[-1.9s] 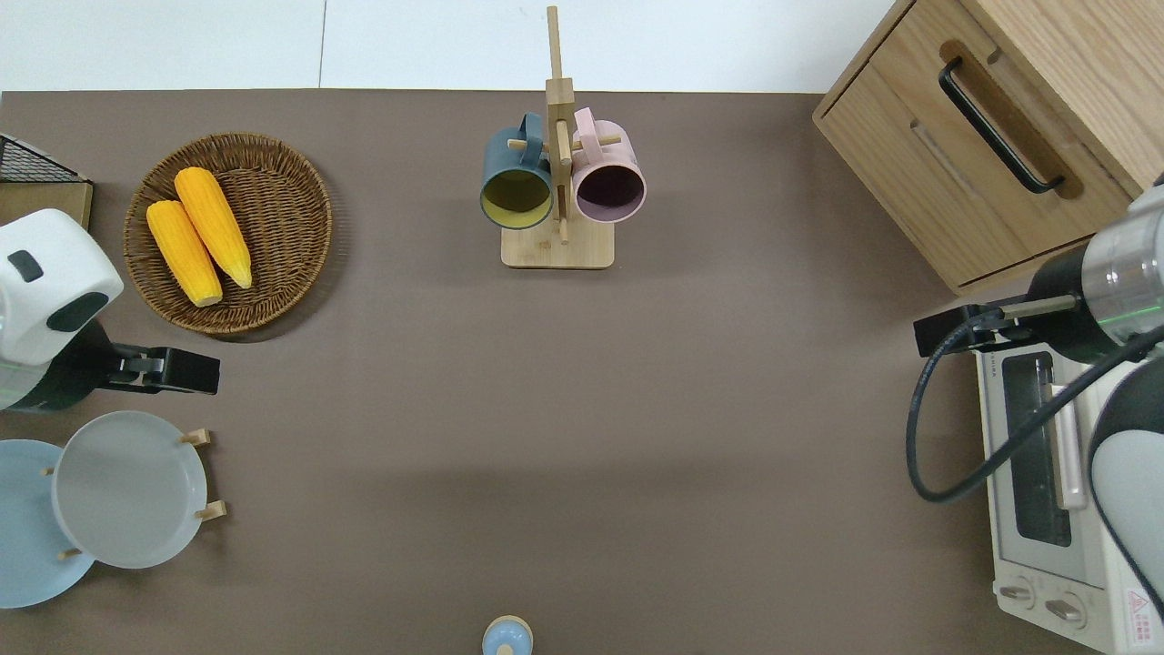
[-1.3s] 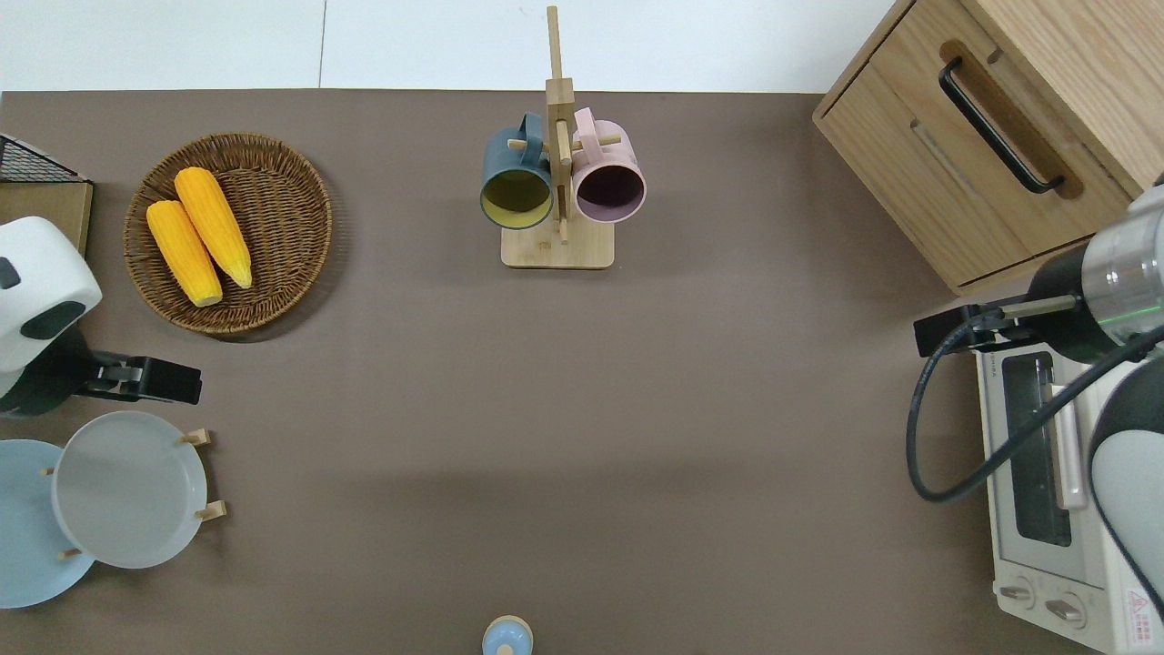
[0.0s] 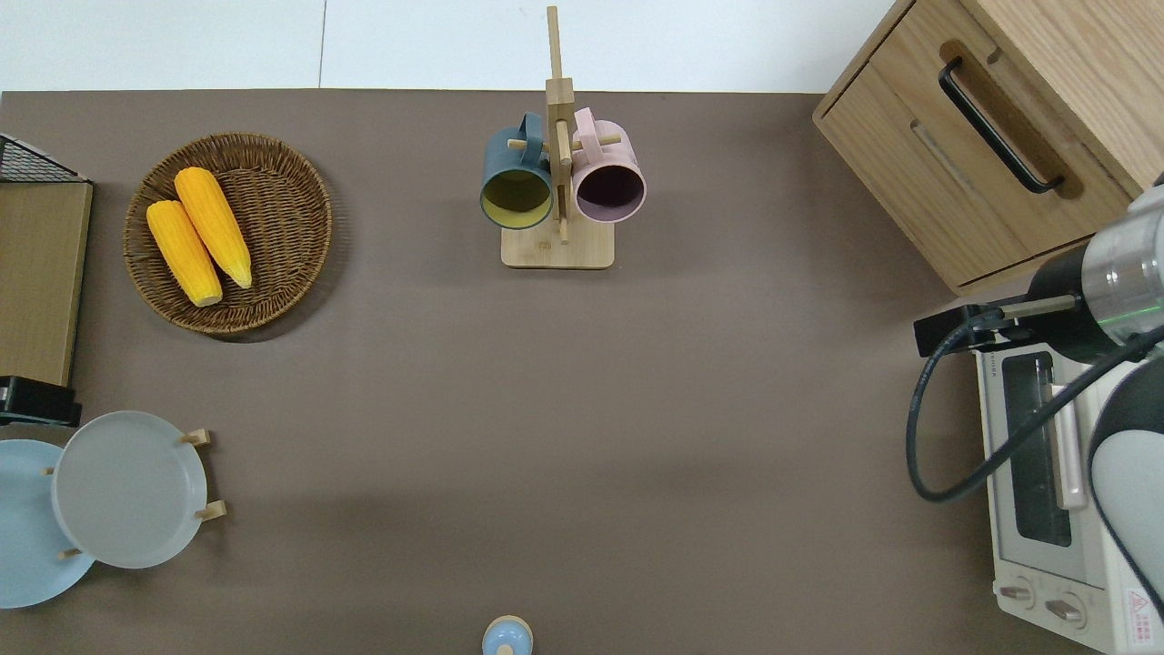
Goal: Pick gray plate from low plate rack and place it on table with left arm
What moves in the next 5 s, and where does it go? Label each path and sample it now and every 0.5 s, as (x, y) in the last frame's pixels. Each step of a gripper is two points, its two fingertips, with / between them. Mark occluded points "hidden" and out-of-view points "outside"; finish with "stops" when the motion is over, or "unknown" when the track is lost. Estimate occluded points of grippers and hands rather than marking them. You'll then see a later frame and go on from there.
gray plate: (129, 489) (129, 489) (129, 489) (129, 489) (129, 489) (129, 489) (133, 489) (128, 489) (112, 491) (95, 493) (78, 495)
robot's left gripper: (73, 418)/outside (83, 438)/outside (114, 455)/(20, 458) (111, 470)/(22, 472) (125, 477)/(40, 477) (132, 479)/(59, 479) (106, 479)/(94, 479) (101, 478)/(92, 478) (43, 479)/(33, 479) (0, 484)/outside (37, 480)/(26, 480)

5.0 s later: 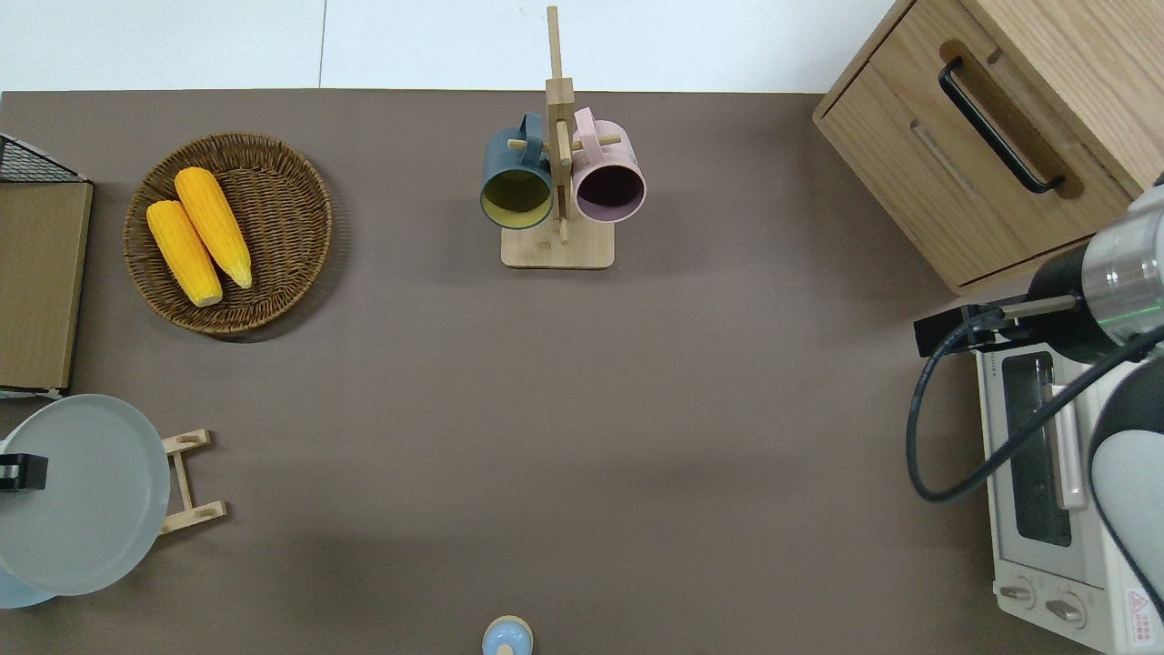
gray plate: (78, 495) (135, 485) (193, 475) (262, 467) (313, 470) (333, 483) (345, 485) (357, 488) (365, 488) (367, 483) (369, 479)
robot's left gripper: (37, 480)/(26, 480) (93, 471)/(85, 473) (152, 461)/(145, 463) (223, 453)/(217, 455) (279, 454)/(274, 455) (309, 469)/(304, 470) (327, 473)/(323, 473) (336, 478)/(332, 477) (336, 475)/(327, 474) (336, 470)/(300, 467) (317, 433)/(276, 435)

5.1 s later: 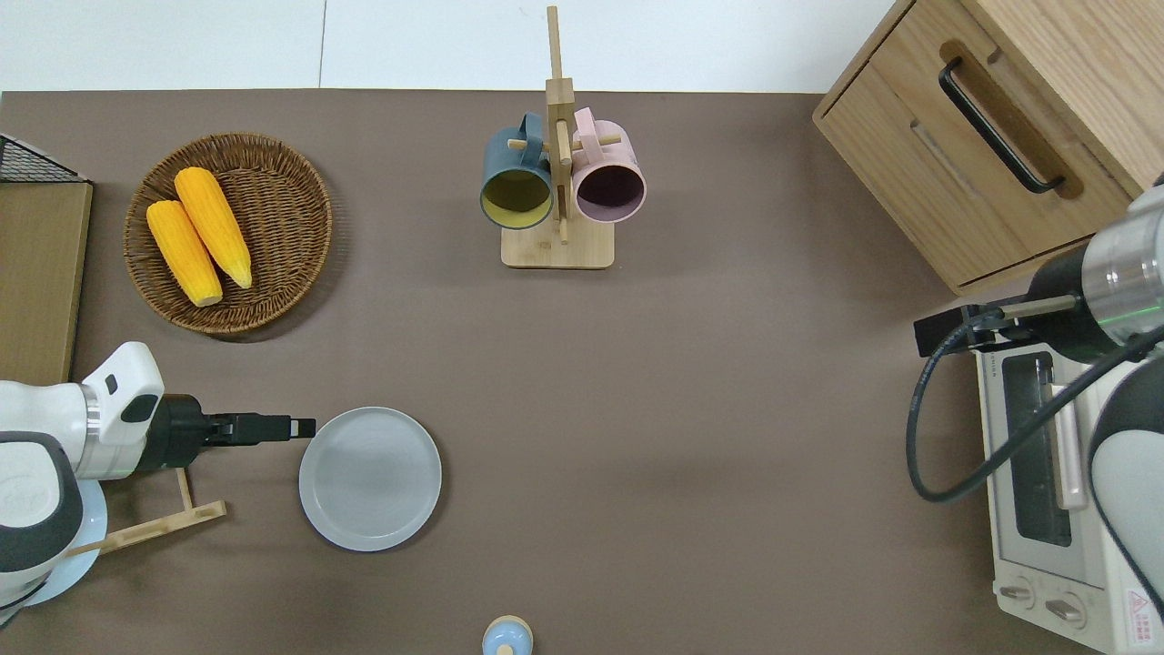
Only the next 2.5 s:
robot's left gripper: (312, 428)/(269, 430) (253, 396)/(192, 402) (187, 393)/(104, 400) (152, 410)/(53, 410) (169, 415)/(70, 403) (164, 404)/(67, 390)

